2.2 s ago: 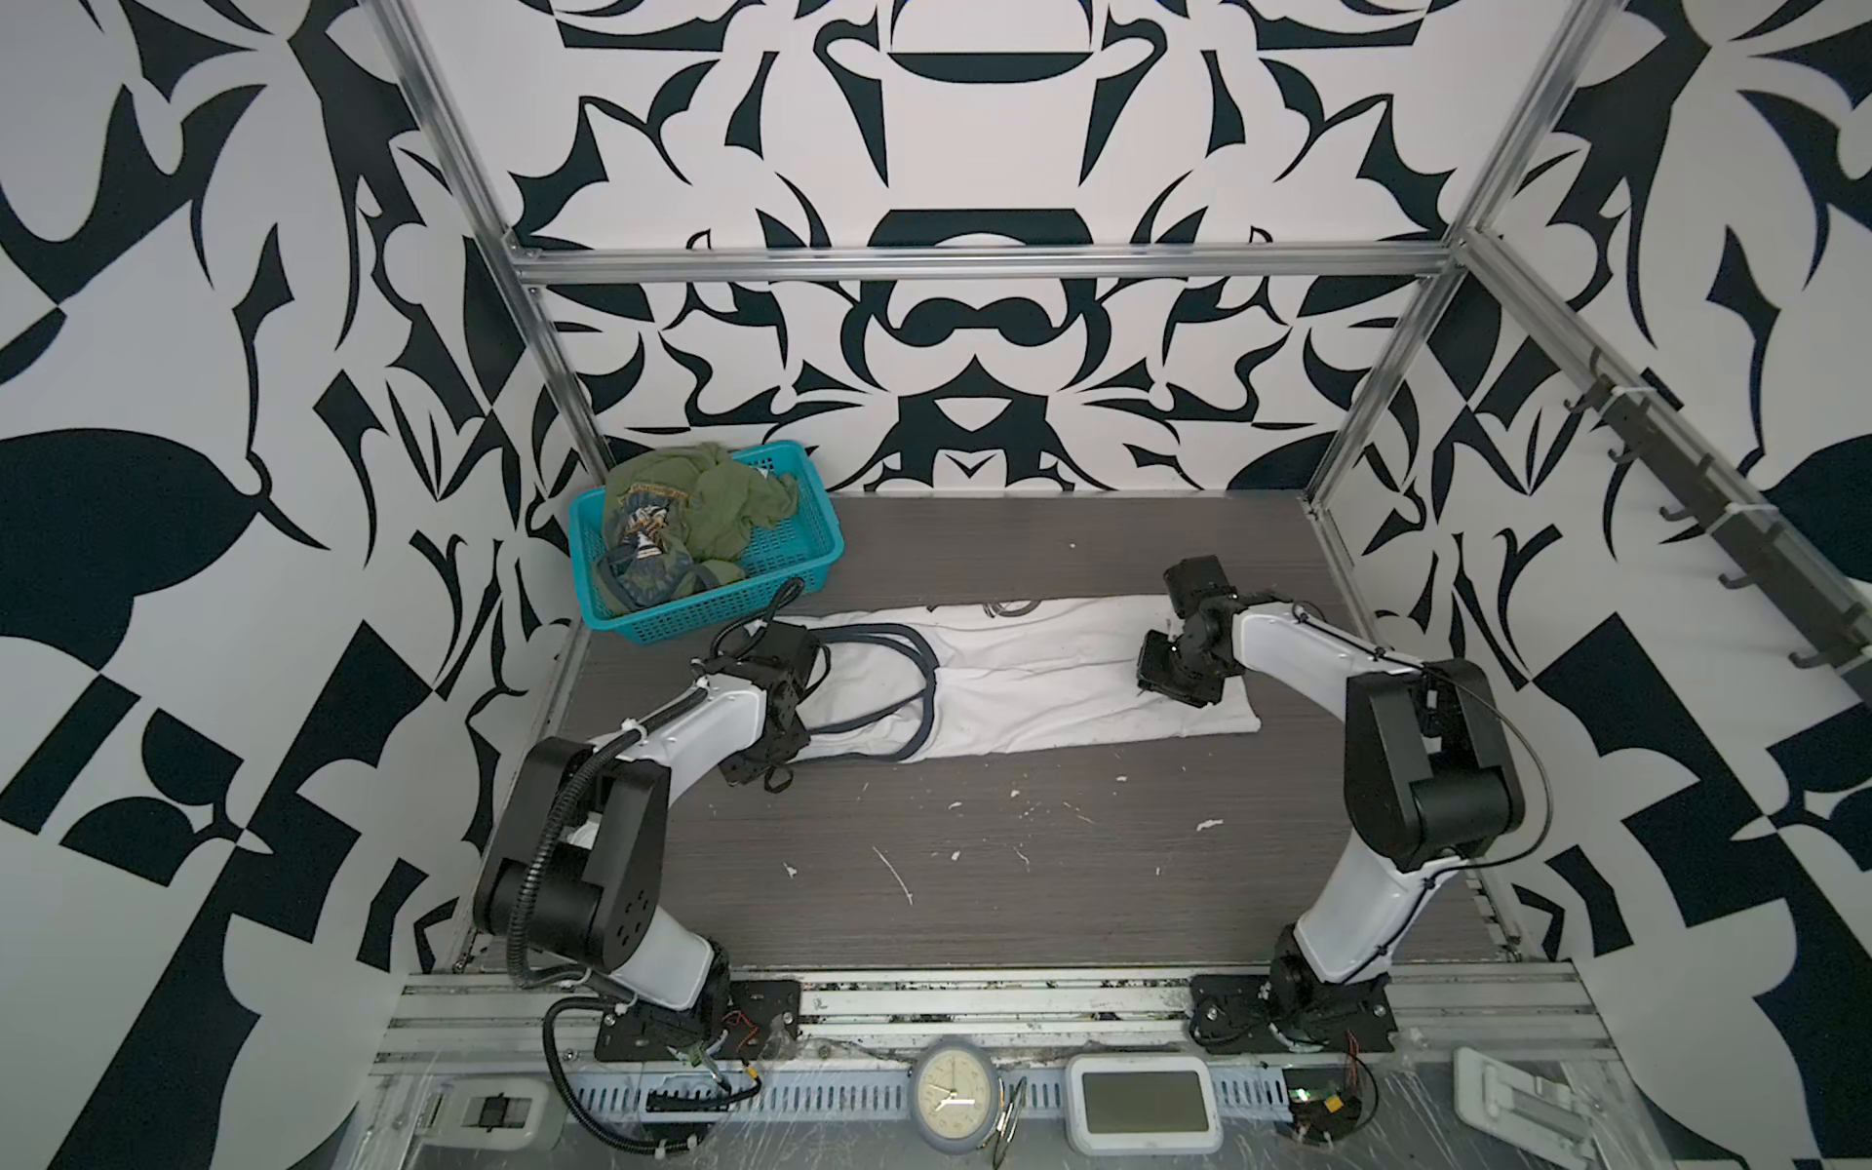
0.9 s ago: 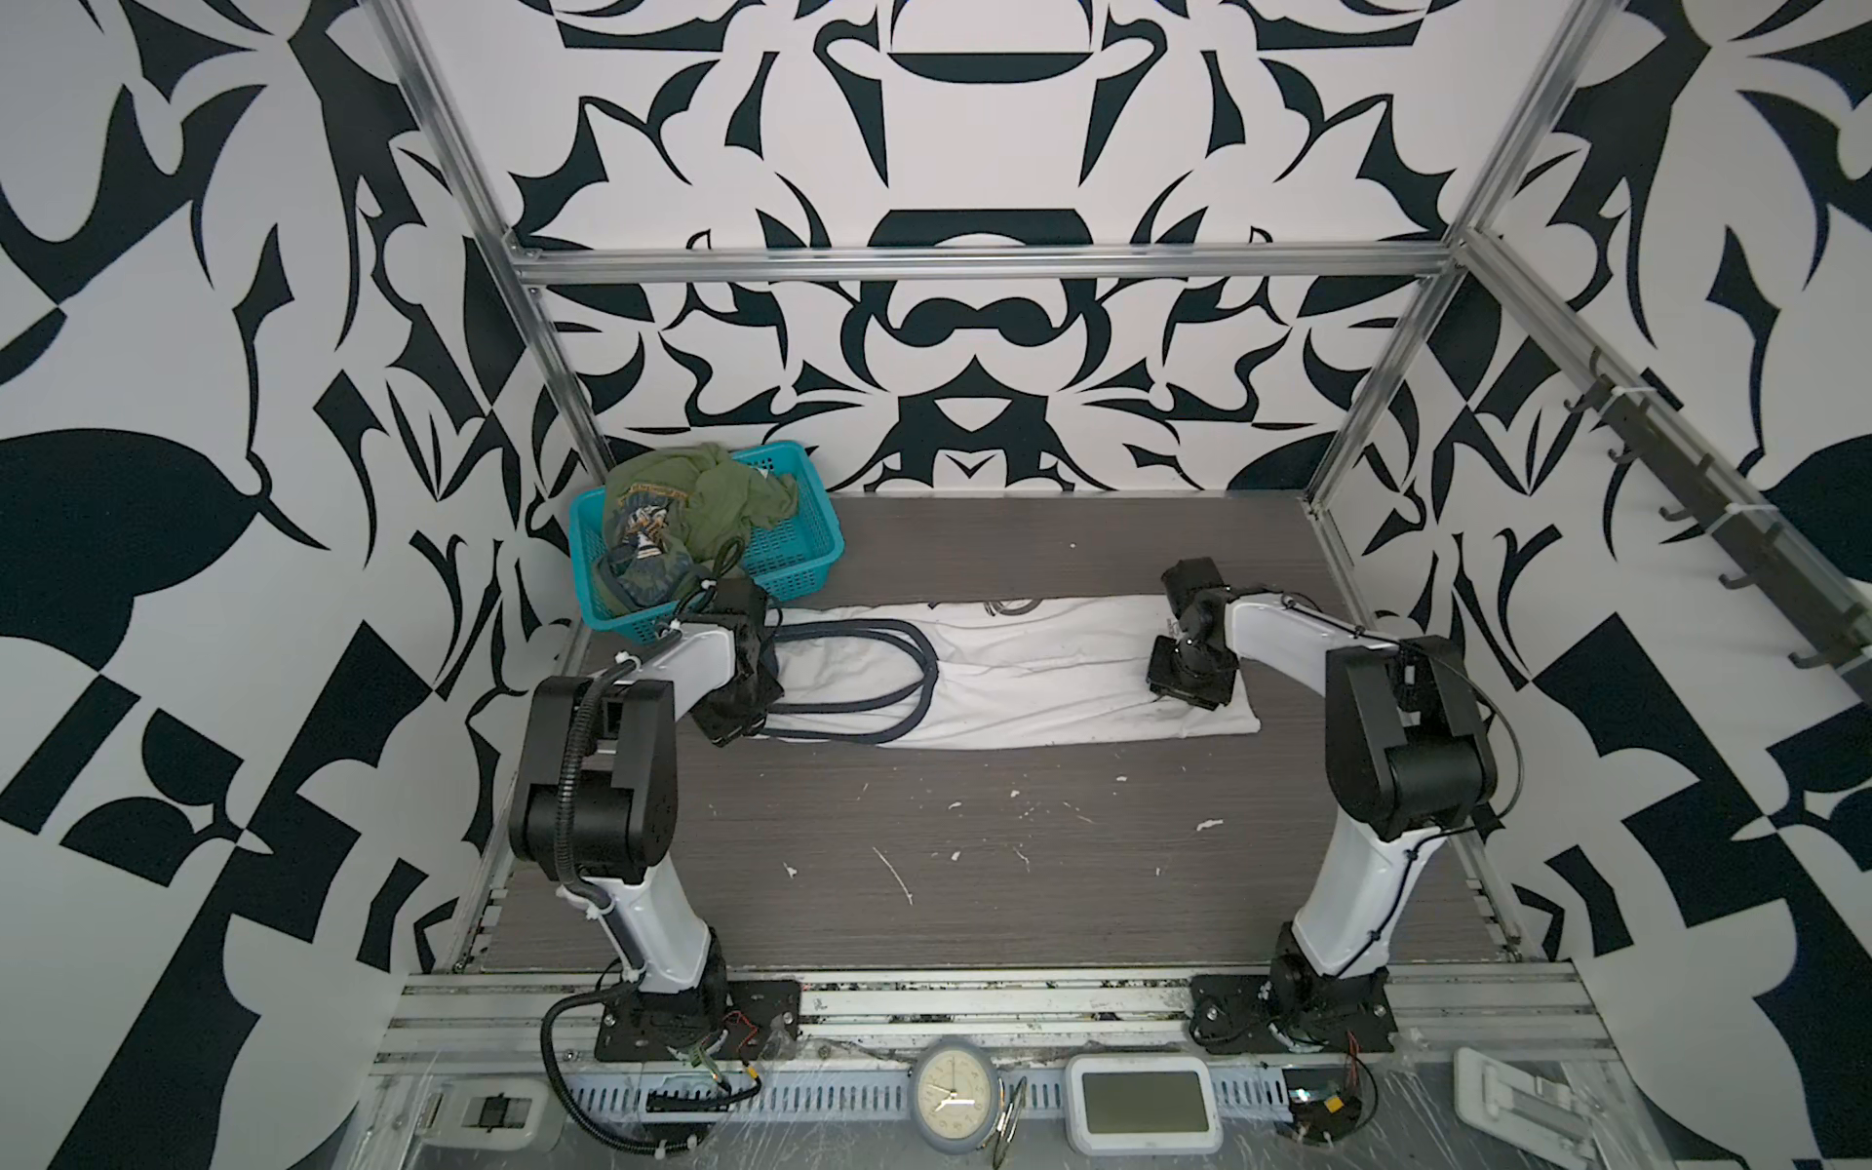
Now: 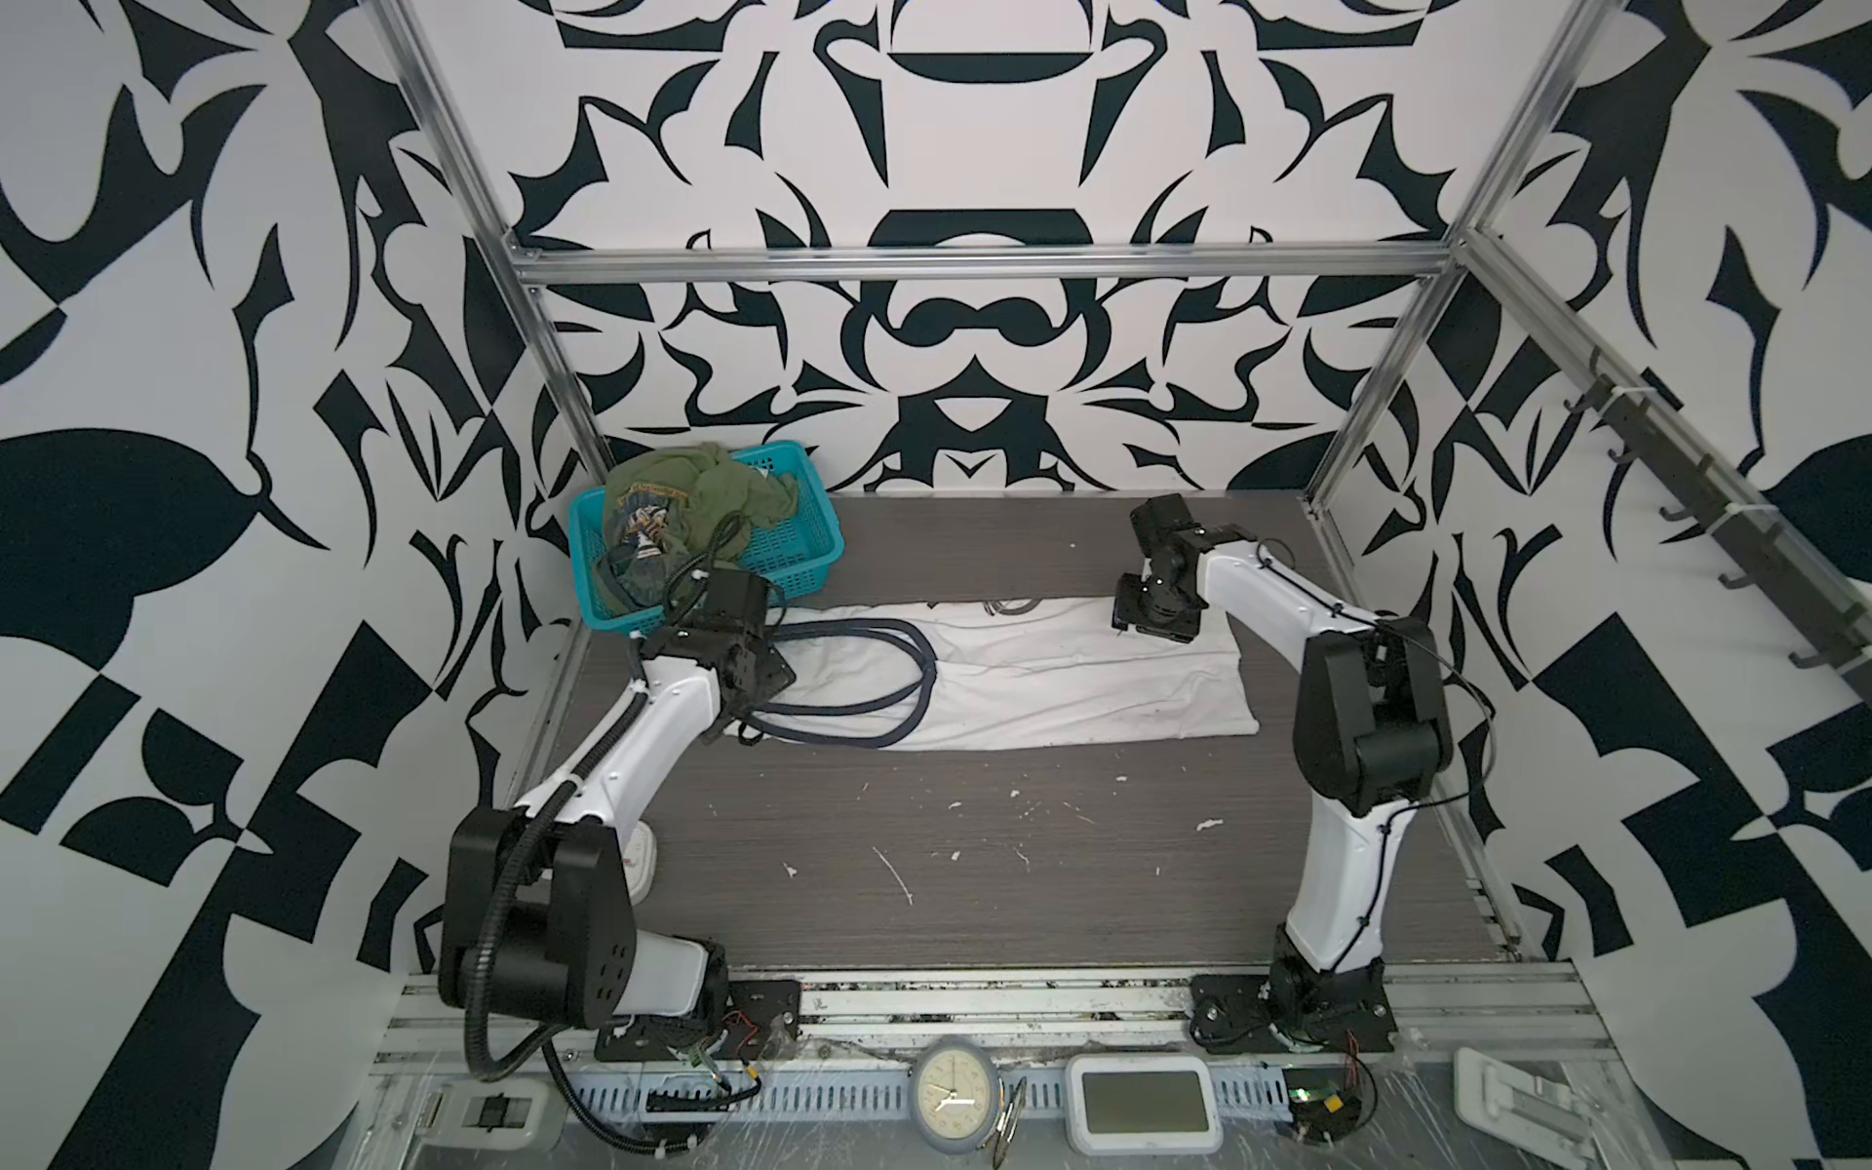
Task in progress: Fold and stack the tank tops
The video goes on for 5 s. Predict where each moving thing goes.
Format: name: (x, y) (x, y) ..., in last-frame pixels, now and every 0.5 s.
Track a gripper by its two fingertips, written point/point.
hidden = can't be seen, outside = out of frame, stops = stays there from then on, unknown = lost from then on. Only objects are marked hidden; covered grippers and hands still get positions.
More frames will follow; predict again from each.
white printed tank top: (1003, 676) (1003, 676) (1040, 690) (1079, 714) (1033, 734) (1033, 734) (1027, 717) (1020, 705) stops
robot's left gripper: (719, 714)/(771, 677) (833, 730)/(879, 712) (888, 679)/(933, 672) (898, 589)/(941, 586) (873, 549)/(920, 545) (916, 665)/(963, 658) (936, 636)/(980, 628) (936, 611)/(984, 606) (916, 741)/(973, 736) (919, 871)/(965, 863) (948, 880)/(964, 877)
robot's right gripper: (1121, 622)/(1161, 630) (1112, 631)/(1144, 637) (1180, 704)/(1212, 716) (1125, 756)/(1160, 766) (1083, 778)/(1120, 785) (1115, 805)/(1152, 807) (1108, 833)/(1144, 843) (1047, 856)/(1083, 865) (1110, 815)/(1144, 824) (1112, 856)/(1146, 863) (1105, 861)/(1130, 868)

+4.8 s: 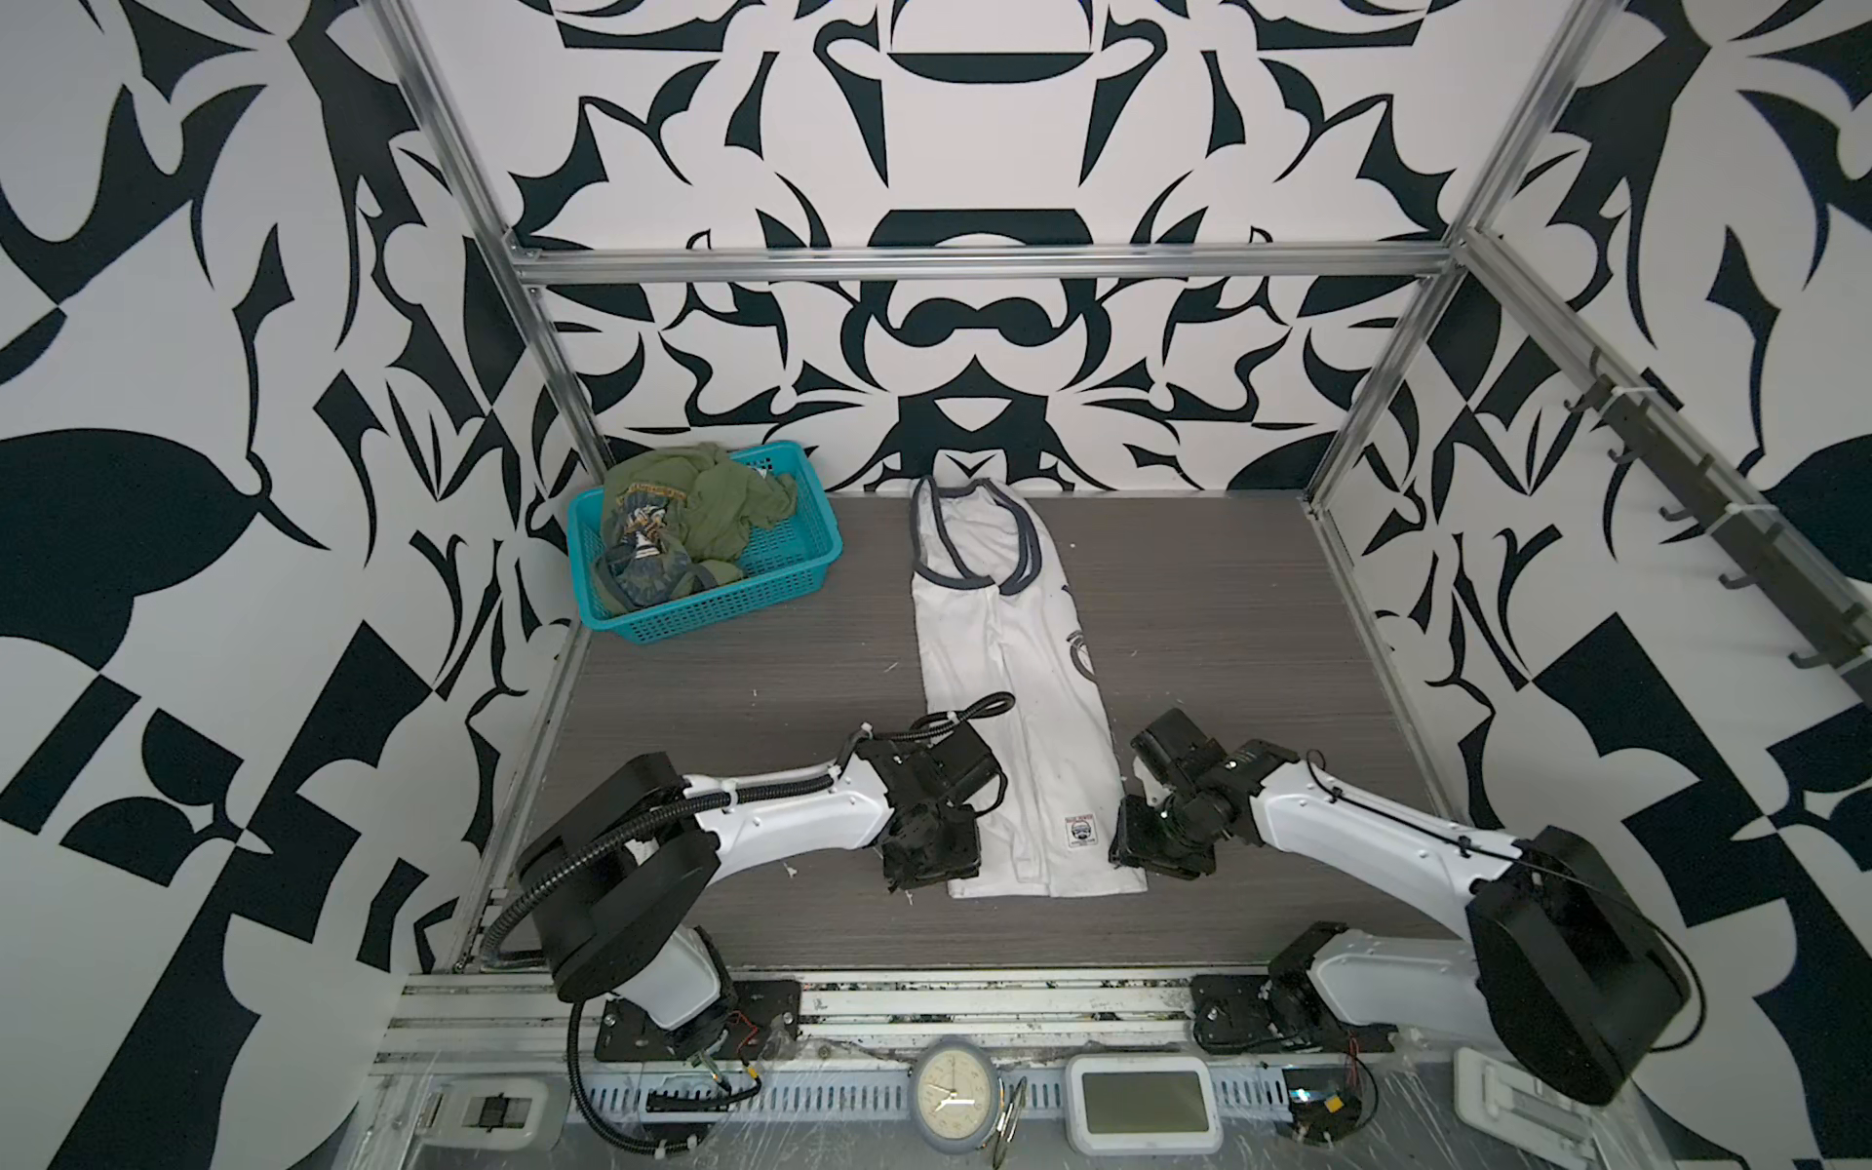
white printed tank top: (1018, 705) (1012, 708) (1010, 682) (1002, 623) (998, 609) stops
robot's left gripper: (938, 879)/(971, 873) (949, 893)/(951, 892) (942, 833)/(944, 832) (941, 626)/(942, 626) (926, 582)/(928, 582) (897, 585)/(928, 571) (933, 605)/(965, 595) (921, 576)/(953, 565) (889, 614)/(930, 600) (893, 713)/(935, 701) (917, 703)/(946, 695)
robot's right gripper: (1110, 859)/(1141, 867) (1112, 872)/(1117, 874) (1105, 830)/(1107, 831) (1073, 634)/(1075, 634) (1048, 588)/(1049, 589) (1040, 567)/(1067, 576) (1012, 610)/(1041, 615) (1014, 576)/(1041, 580) (1056, 607)/(1089, 611) (1078, 685)/(1109, 692) (1067, 674)/(1093, 679)

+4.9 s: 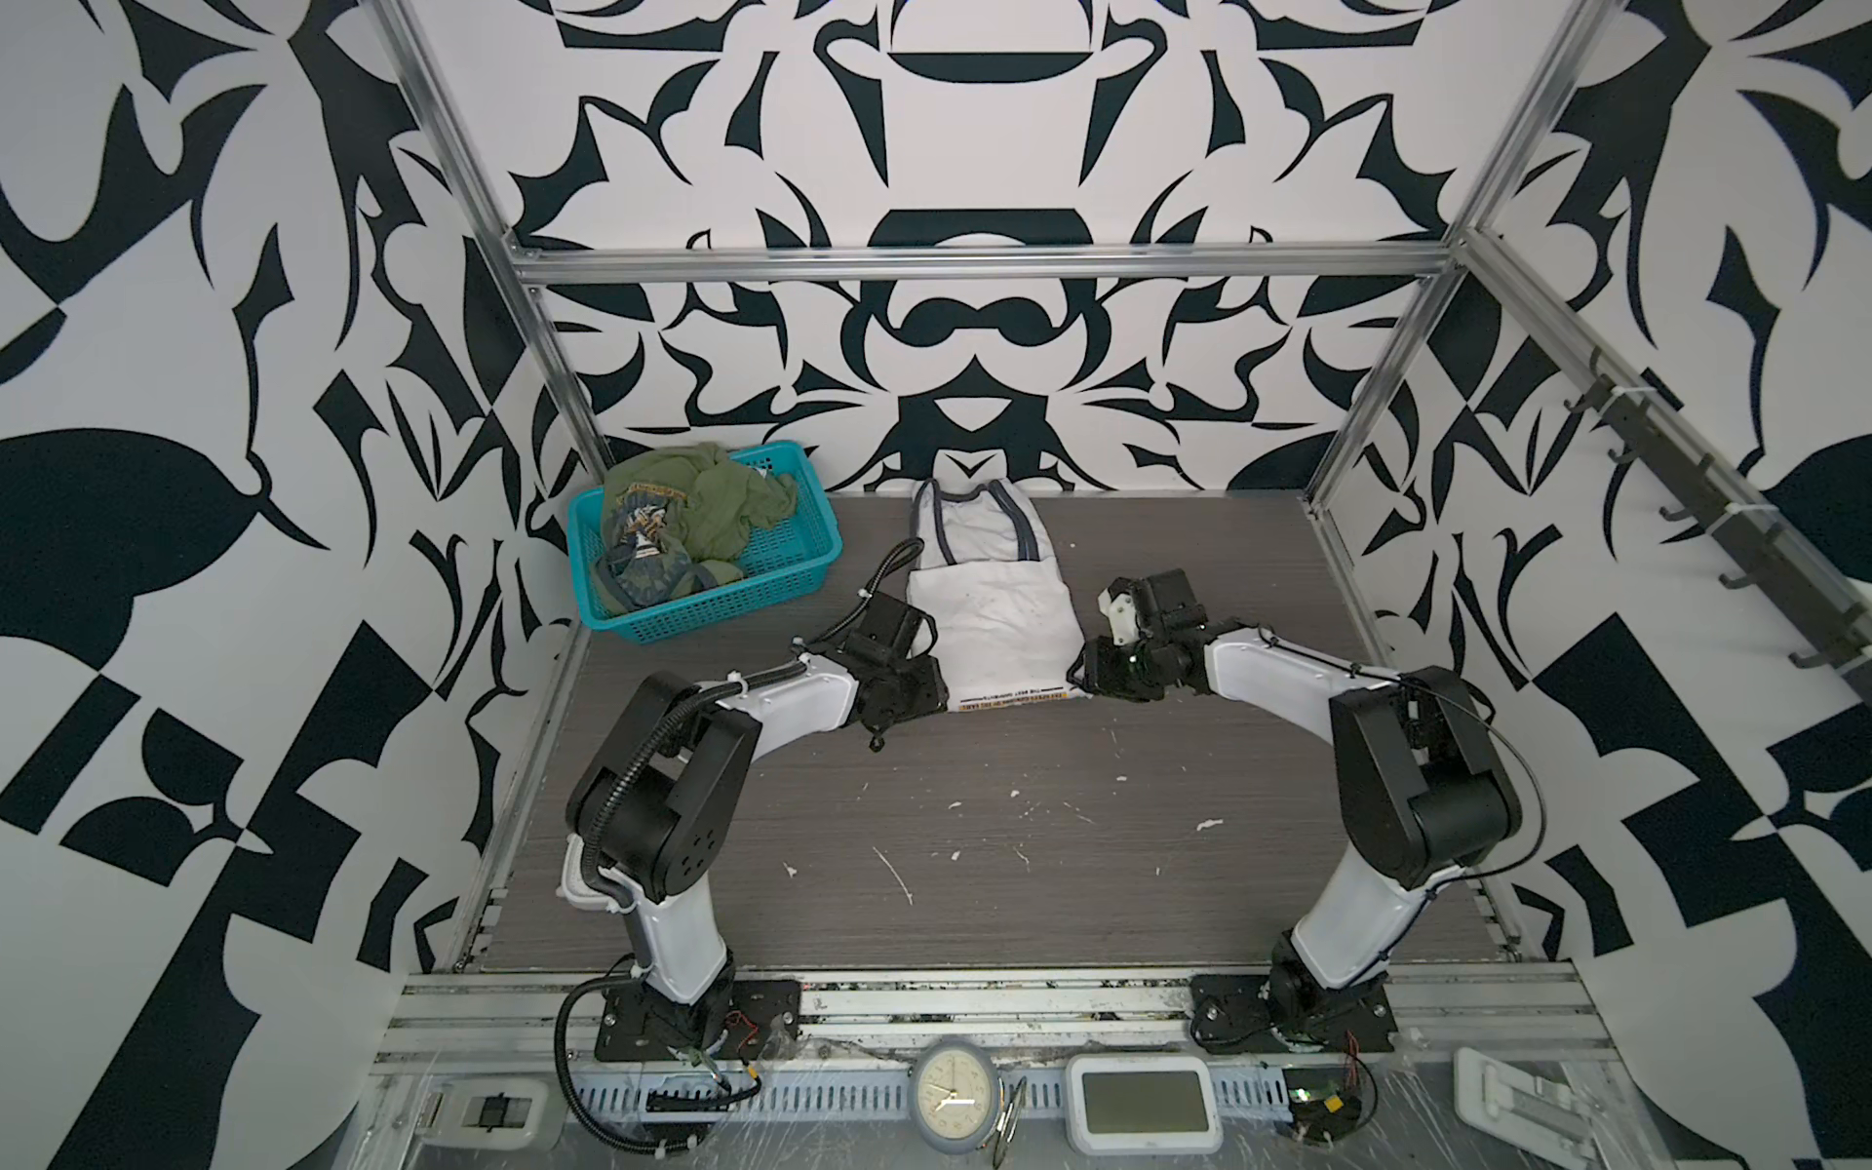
white printed tank top: (997, 605) (997, 605) (1003, 620) (1003, 669) (995, 665) (992, 643) (988, 636) (992, 631) (1002, 624) stops
robot's left gripper: (915, 703)/(947, 694) (926, 700)/(942, 695) (934, 715)/(935, 715) (946, 684)/(947, 684) (917, 603)/(917, 602) (905, 577)/(906, 576) (870, 572)/(903, 549) (919, 583)/(950, 568) (901, 583)/(929, 571) (927, 574)/(968, 562) (925, 655)/(966, 644)
robot's right gripper: (1068, 676)/(1095, 681) (1065, 686)/(1086, 691) (1085, 702)/(1085, 703) (1105, 678)/(1106, 678) (1054, 588)/(1054, 588) (1037, 552)/(1038, 552) (1036, 542)/(1062, 550) (990, 562)/(1013, 566) (1017, 566)/(1043, 569) (1026, 553)/(1085, 556) (1012, 639)/(1069, 639)

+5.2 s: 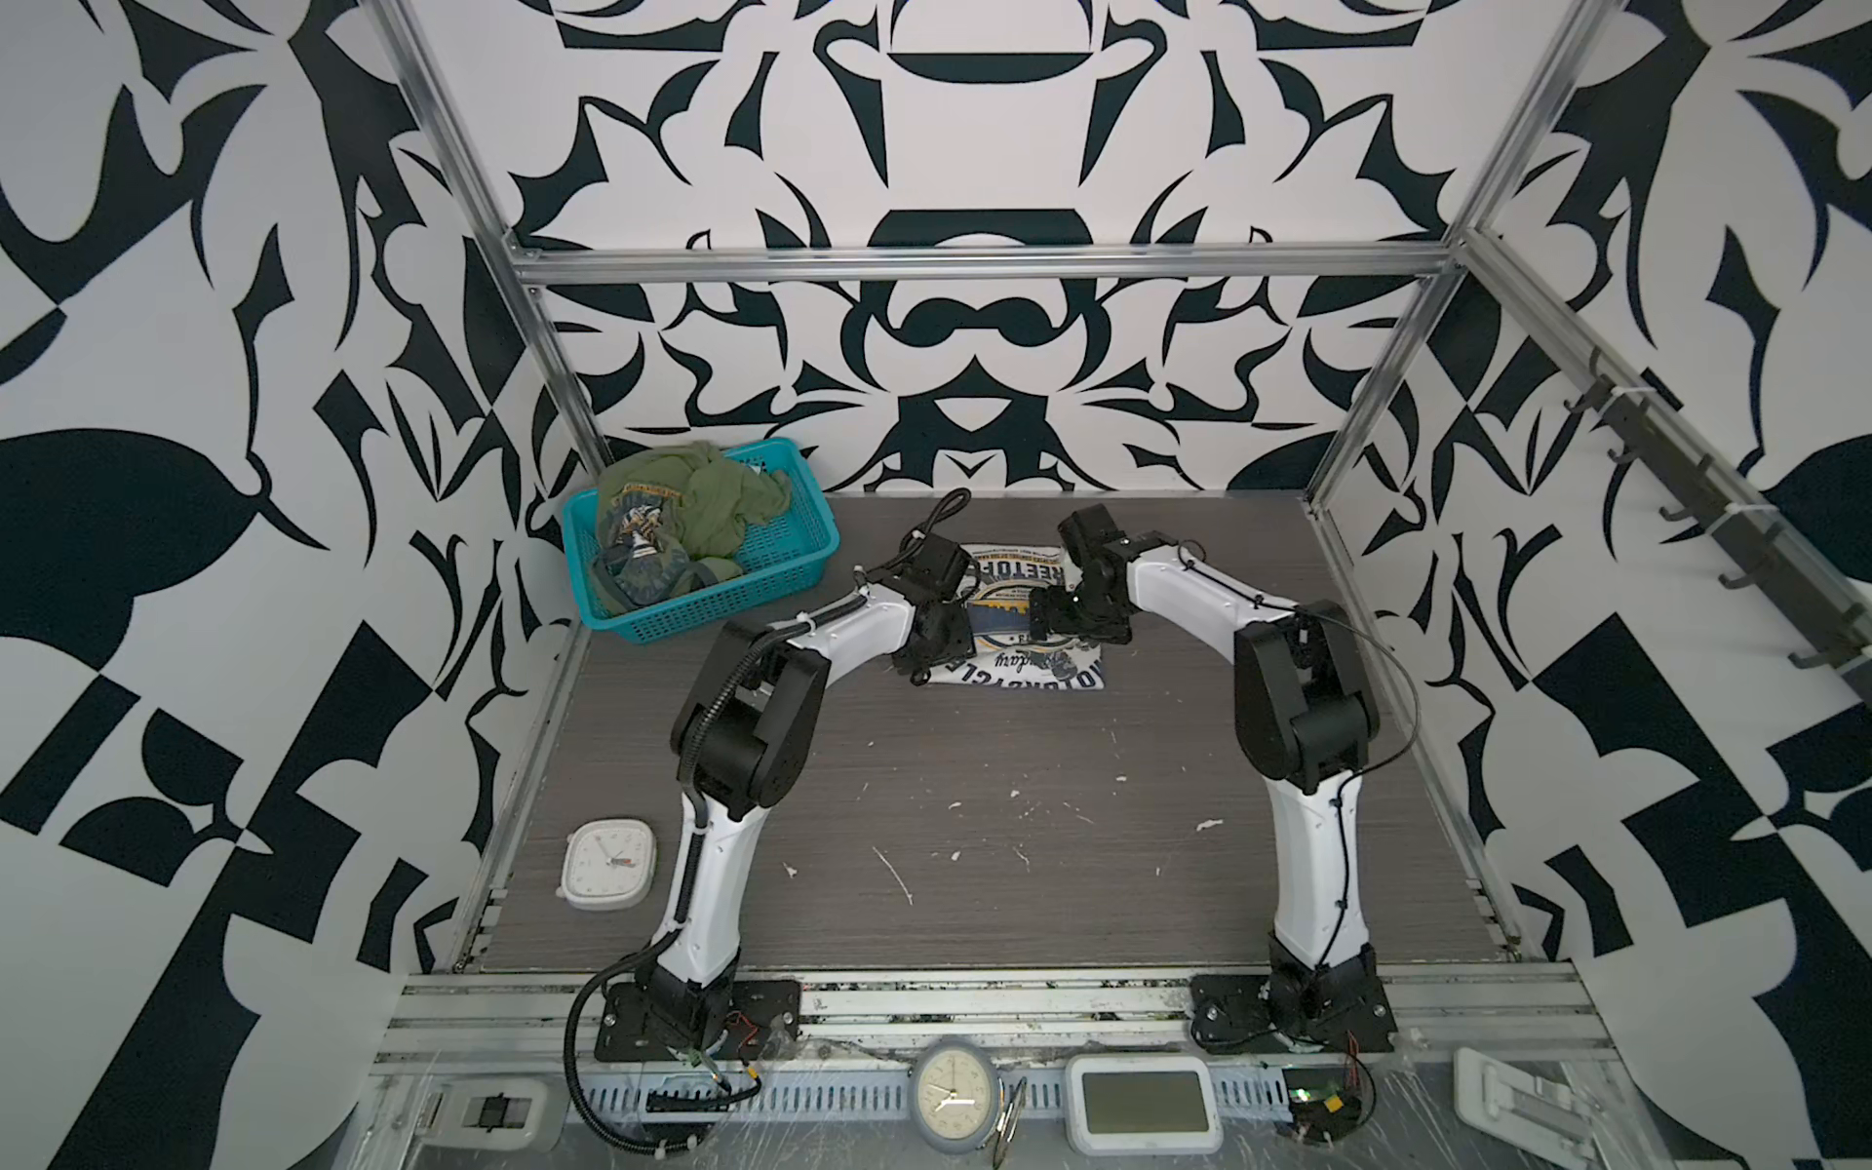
white printed tank top: (1015, 617) (1015, 617) (1068, 597) (1201, 572) (1217, 570) stops
olive green tank top: (682, 524) (682, 524) (682, 524) (682, 524) (682, 524) (683, 523) (685, 520) (687, 518) (687, 501) (687, 481) (796, 418)
robot's left gripper: (923, 657)/(964, 646) (864, 647)/(916, 631) (791, 687)/(852, 664) (755, 687)/(817, 661) (752, 653)/(814, 627) (699, 580)/(760, 547) (643, 584)/(696, 549) (661, 583)/(690, 565) (674, 577)/(678, 574) (649, 412)/(654, 409) (784, 287)/(790, 285)
robot's right gripper: (1032, 632)/(1090, 634) (993, 639)/(1058, 631) (1043, 627)/(1104, 622) (1176, 595)/(1239, 592) (1195, 605)/(1261, 599) (1116, 655)/(1188, 661) (1108, 685)/(1173, 696) stops

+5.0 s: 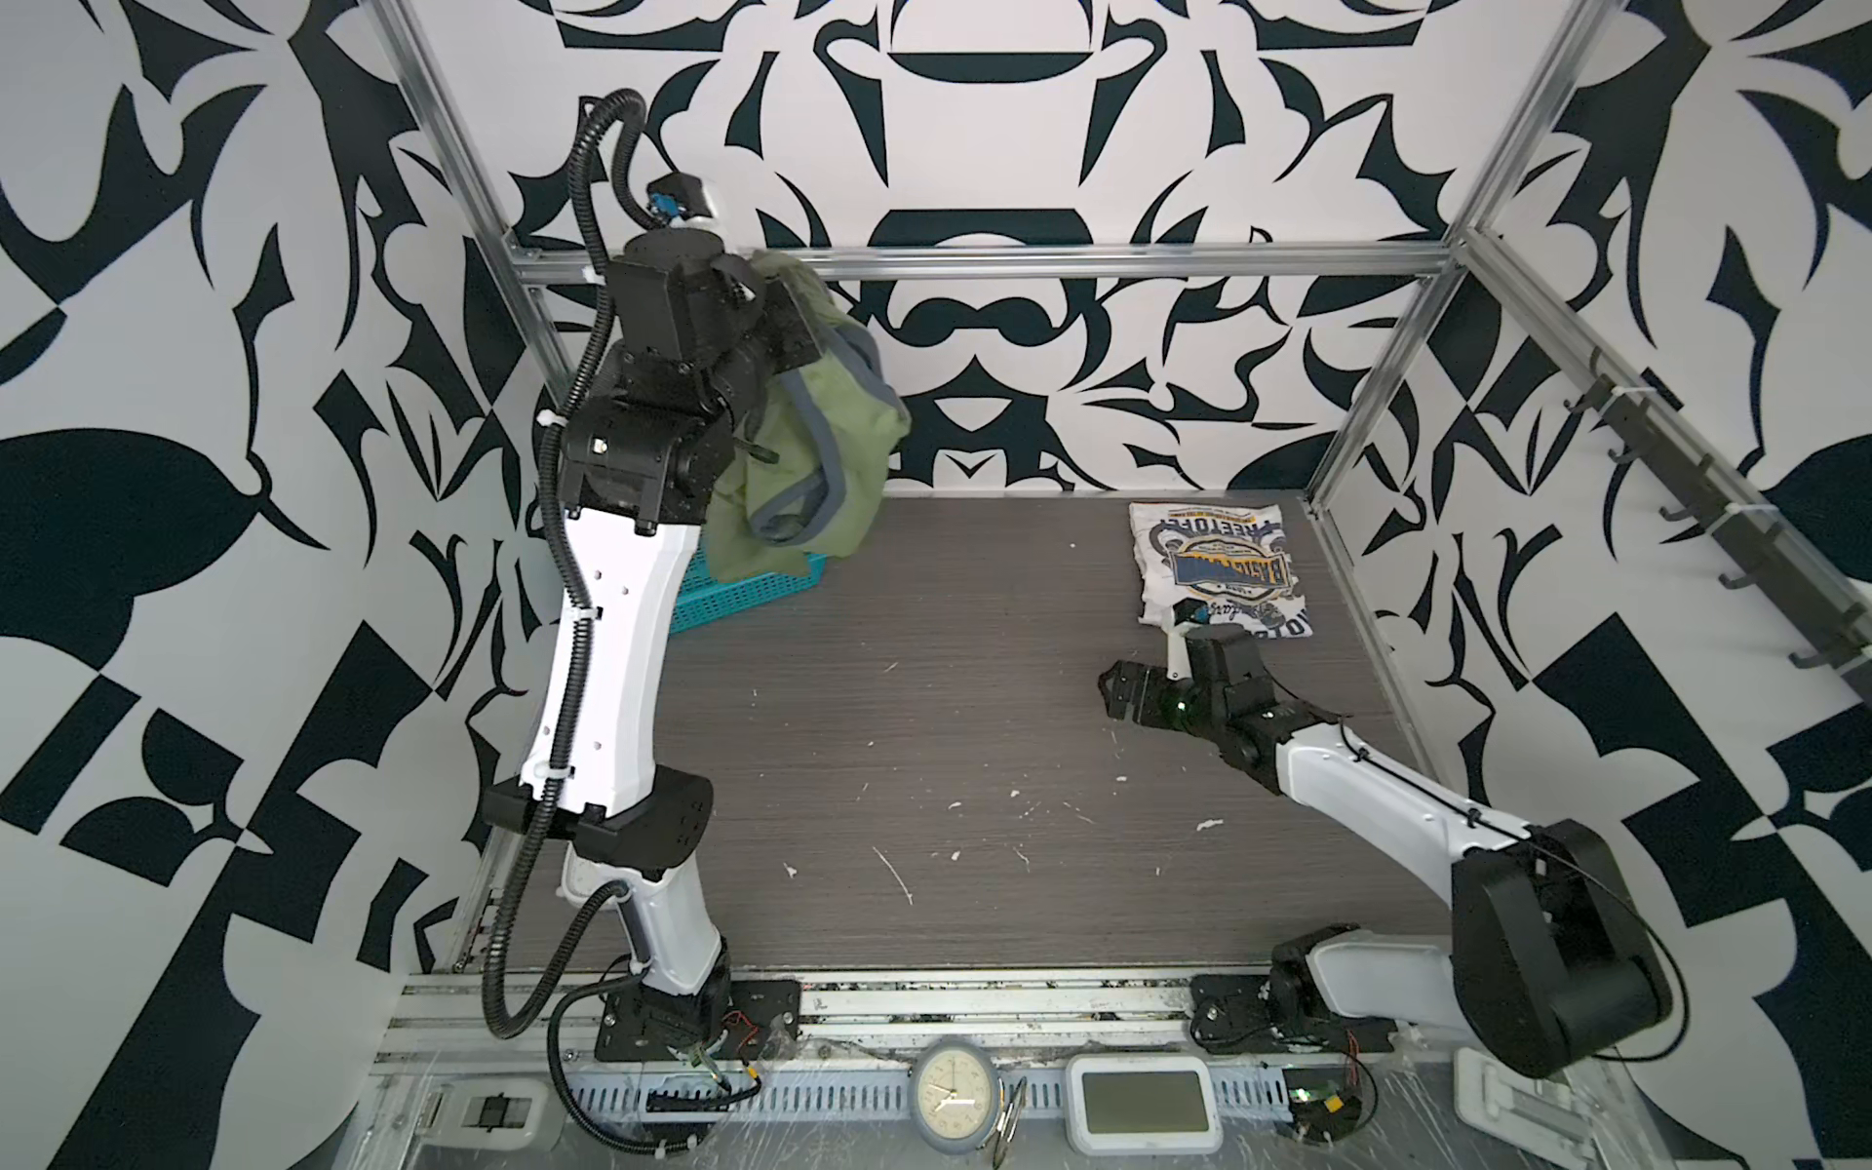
olive green tank top: (796, 418) (912, 501) (942, 668) (941, 703) (917, 704) (852, 697) (792, 687) (761, 673) (810, 652) (927, 626) (936, 693)
robot's left gripper: (784, 287)/(790, 285) (952, 379)/(958, 379) (901, 643)/(906, 642) (857, 685)/(861, 683) (817, 704)/(823, 701) (752, 659)/(756, 656) (694, 650)/(697, 647) (651, 626)/(655, 623) (717, 591)/(721, 588) (788, 546)/(805, 538) (796, 659)/(851, 639)
robot's right gripper: (1101, 680)/(1165, 691) (1111, 659)/(1174, 670) (1102, 674)/(1164, 684) (1051, 716)/(1100, 724) (1024, 734)/(1024, 734) (966, 727)/(967, 727) (896, 725)/(896, 725) (872, 716)/(873, 716) (992, 640)/(993, 639) (1112, 603)/(1113, 603) (1100, 646)/(1101, 646)

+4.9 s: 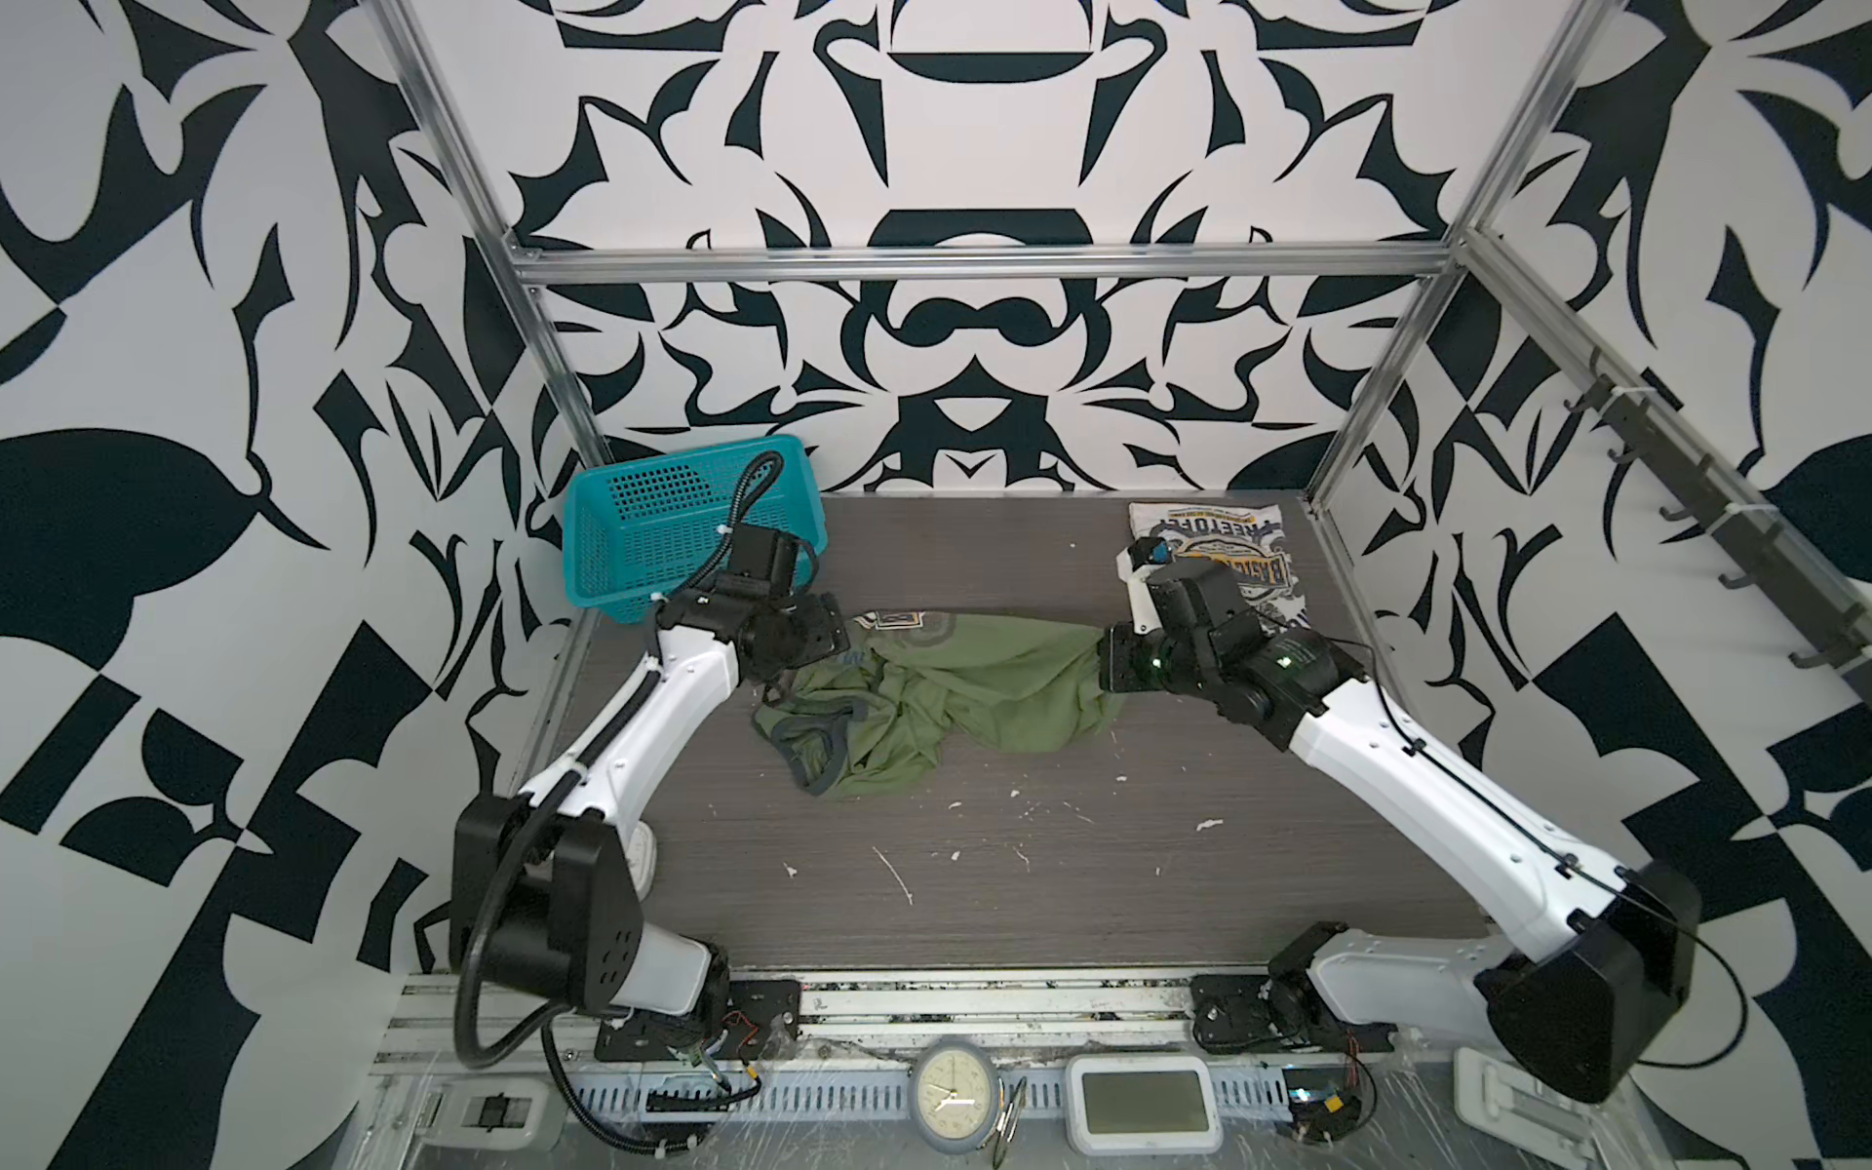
olive green tank top: (936, 693) (936, 693) (965, 696) (980, 731) stops
robot's left gripper: (788, 654)/(843, 632) (834, 714)/(878, 703) (828, 659)/(830, 658) (734, 665)/(735, 664) (733, 684)/(788, 659) (879, 724)/(913, 714) (899, 741)/(939, 728) (914, 664)/(916, 663) (907, 628)/(937, 623) (906, 663)/(935, 656) (923, 671)/(938, 666)
robot's right gripper: (1099, 647)/(1100, 647) (1104, 645)/(1105, 645) (1174, 635)/(1175, 635) (1174, 639)/(1175, 639) (1151, 664)/(1152, 665) (1155, 688)/(1156, 688) stops

